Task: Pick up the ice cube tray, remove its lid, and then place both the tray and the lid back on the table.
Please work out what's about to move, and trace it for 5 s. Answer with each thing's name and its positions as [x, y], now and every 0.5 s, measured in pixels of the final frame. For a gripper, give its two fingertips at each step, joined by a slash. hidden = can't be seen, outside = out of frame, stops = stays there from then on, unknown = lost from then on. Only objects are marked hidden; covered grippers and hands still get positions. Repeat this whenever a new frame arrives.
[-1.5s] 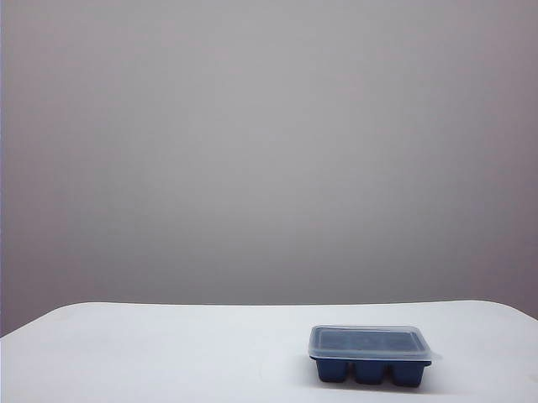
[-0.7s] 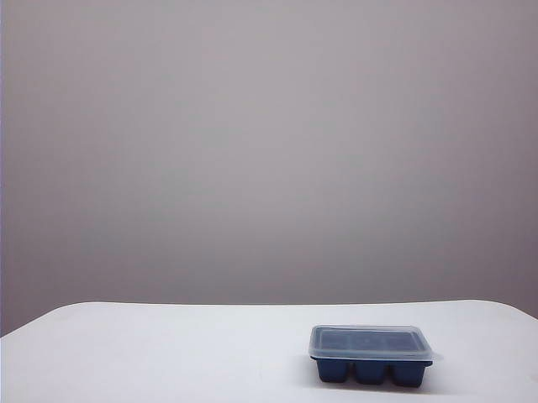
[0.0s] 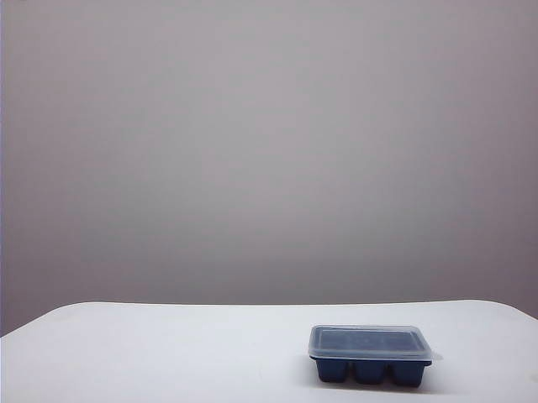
dark blue ice cube tray: [370, 358] [370, 358] [370, 358] [370, 358] [370, 358] [367, 353] [372, 359] [367, 352] [359, 341] [325, 195] [269, 134]
clear plastic lid: [371, 343] [371, 343] [371, 343] [371, 343] [371, 343] [368, 335] [373, 344] [368, 338] [359, 328] [327, 181] [272, 122]
robot's left gripper: outside [89, 81]/[90, 81] [159, 151]/[159, 151] [195, 198]/[202, 192] [202, 196]/[210, 191] [202, 196]/[209, 191] [201, 197]/[209, 192] [201, 201]/[209, 195] [201, 200]/[209, 194] [208, 163]/[223, 150] [213, 134]/[226, 126]
robot's right gripper: outside [519, 178]/[519, 178] [461, 284]/[471, 297] [422, 327]/[434, 342] [408, 326]/[421, 341] [399, 324]/[413, 342] [405, 335]/[423, 355] [419, 356]/[435, 376] [416, 346]/[418, 350] [370, 171]/[371, 174] [305, 132]/[306, 136]

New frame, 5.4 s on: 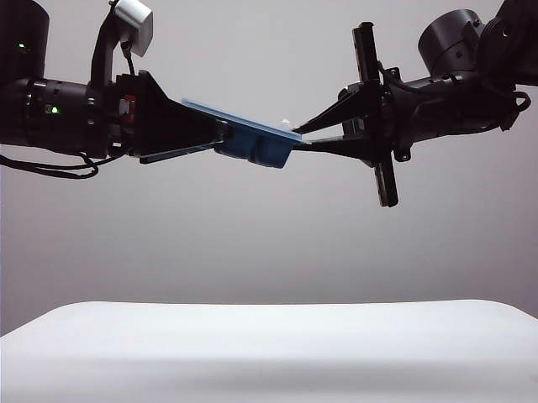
dark blue ice cube tray: [241, 135] [232, 134] [226, 133] [224, 128] [221, 132] [219, 134] [222, 139] [225, 139] [229, 139] [233, 133] [219, 143]
clear plastic lid: [243, 121] [234, 119] [229, 118] [227, 114] [223, 117] [222, 117] [223, 101] [226, 92] [230, 95] [241, 100] [287, 129]
robot's left gripper: [219, 141]/[233, 133] [235, 148]/[252, 140] [236, 151]/[249, 145] [232, 143]/[247, 138] [231, 149]/[247, 145] [230, 152]/[246, 147] [231, 162]/[247, 156] [235, 157]/[249, 151] [239, 157]/[252, 150] [244, 152]/[255, 142] [235, 154]/[248, 144]
robot's right gripper: [286, 135]/[287, 139] [271, 133]/[272, 137] [269, 121]/[273, 143] [297, 116]/[300, 140] [277, 120]/[280, 141] [279, 128]/[279, 130] [311, 93]/[312, 94] [273, 78]/[275, 101] [262, 92]/[262, 93] [267, 91]/[268, 94] [305, 107]/[306, 110]

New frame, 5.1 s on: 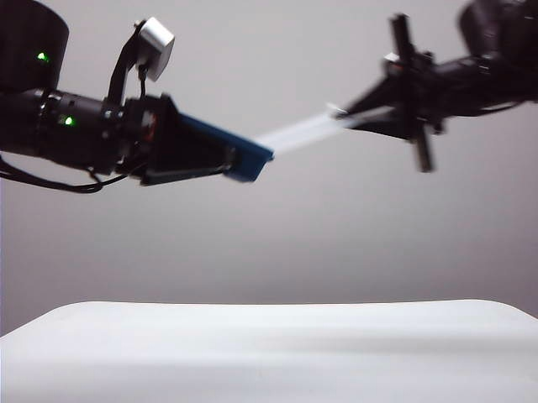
dark blue ice cube tray: [216, 145] [204, 225] [197, 287] [168, 346] [151, 361] [149, 363] [152, 359] stops
clear plastic lid: [296, 135] [364, 263] [384, 337] [401, 357] [421, 358] stops
robot's left gripper: [225, 167]/[240, 159] [220, 246]/[232, 253] [210, 313]/[221, 328] [198, 313]/[220, 337] [189, 240]/[218, 261] [149, 274]/[163, 311] [131, 266]/[154, 310] [86, 173]/[127, 193] outside outside outside
robot's right gripper: [334, 118]/[334, 121] [388, 250]/[390, 253] [405, 327]/[407, 329] [406, 319]/[455, 361] [439, 311]/[491, 340] [432, 276]/[481, 307] [426, 266]/[473, 298] [416, 207]/[450, 240] [485, 43]/[486, 43] outside outside

